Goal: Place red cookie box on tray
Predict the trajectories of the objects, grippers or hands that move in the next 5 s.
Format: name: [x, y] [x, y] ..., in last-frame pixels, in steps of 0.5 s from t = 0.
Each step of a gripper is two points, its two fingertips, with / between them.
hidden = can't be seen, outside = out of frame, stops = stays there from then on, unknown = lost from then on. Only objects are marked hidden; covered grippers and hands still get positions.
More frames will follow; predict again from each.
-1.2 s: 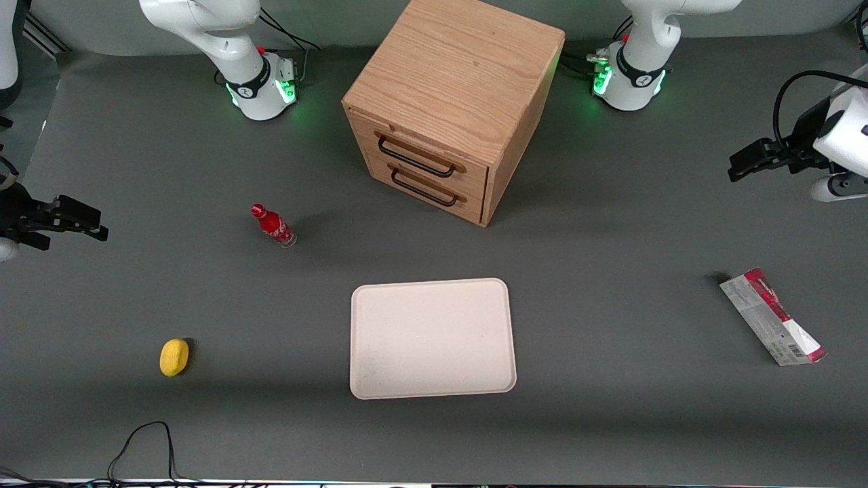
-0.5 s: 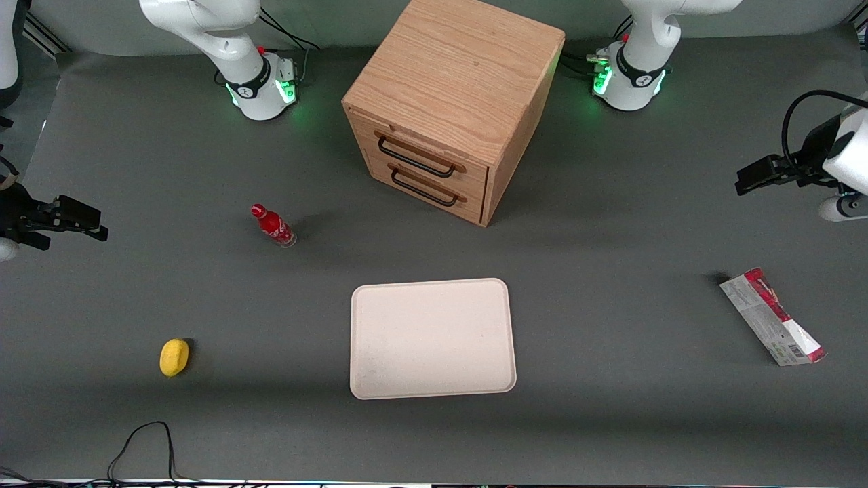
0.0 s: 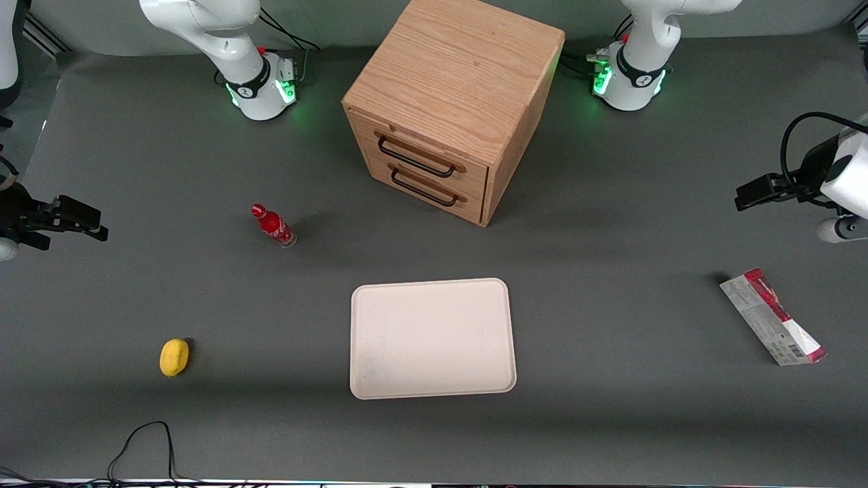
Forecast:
red cookie box: [772, 317] [772, 317] [772, 317] [772, 317] [772, 317] [772, 317] [772, 317] [773, 316] [778, 313] [783, 309] [766, 292]
gripper: [739, 205]/[795, 198] [767, 207]/[822, 196] outside outside [847, 297]/outside [800, 319]/[833, 295] [777, 328]/[807, 304] [773, 328]/[802, 306] [781, 321]/[788, 315] [787, 318]/[788, 317] [797, 298]/[799, 297]

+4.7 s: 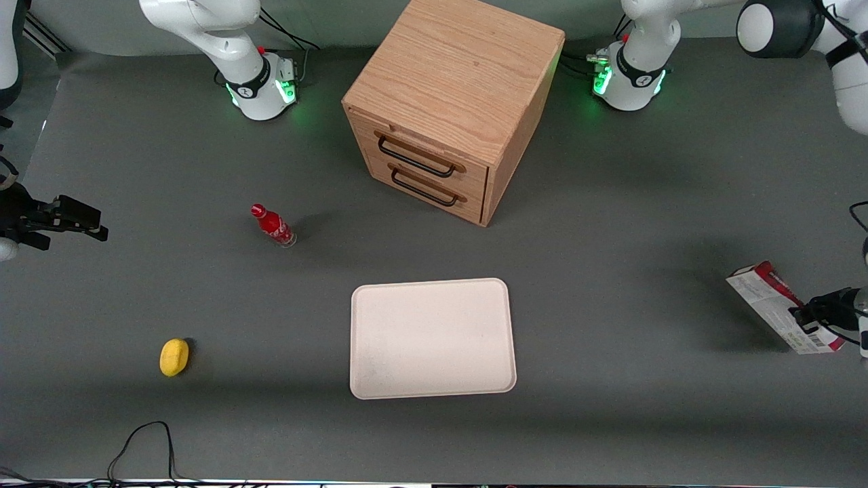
red cookie box: [785, 308] [754, 283] [704, 267] [589, 288] [500, 307] [489, 318] stops
gripper: [792, 312]/[794, 311] [790, 282]/[792, 281] [712, 266]/[714, 266] [567, 291]/[569, 291] [496, 308]/[497, 308] [489, 318]/[490, 318] [490, 319]/[491, 319] [478, 319]/[503, 321] [475, 320]/[514, 323] [543, 316]/[588, 313] [670, 269]/[717, 266]

